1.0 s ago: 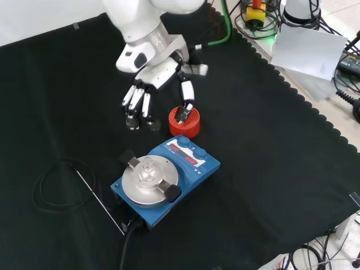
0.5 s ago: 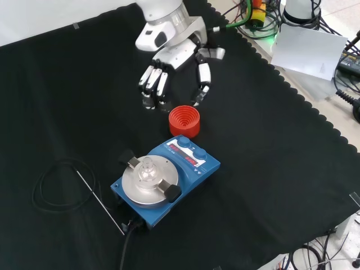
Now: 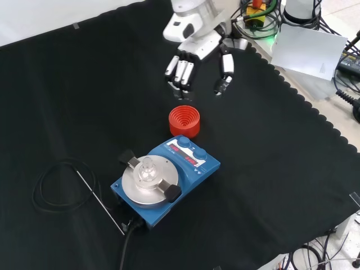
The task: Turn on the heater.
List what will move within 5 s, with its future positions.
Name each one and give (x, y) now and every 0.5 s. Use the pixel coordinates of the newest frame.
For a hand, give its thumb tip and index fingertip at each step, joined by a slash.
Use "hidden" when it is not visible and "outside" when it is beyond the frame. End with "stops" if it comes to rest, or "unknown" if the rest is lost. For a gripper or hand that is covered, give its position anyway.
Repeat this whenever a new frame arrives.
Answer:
white and black five-fingered robot hand: (218, 93)/(188, 98) (230, 97)/(200, 103) (228, 100)/(199, 111) (219, 101)/(197, 116) (217, 109)/(195, 129) (218, 110)/(197, 136) (223, 116)/(201, 142) (223, 119)/(203, 147) (222, 118)/(202, 146) (220, 120)/(202, 148) (218, 121)/(201, 150)

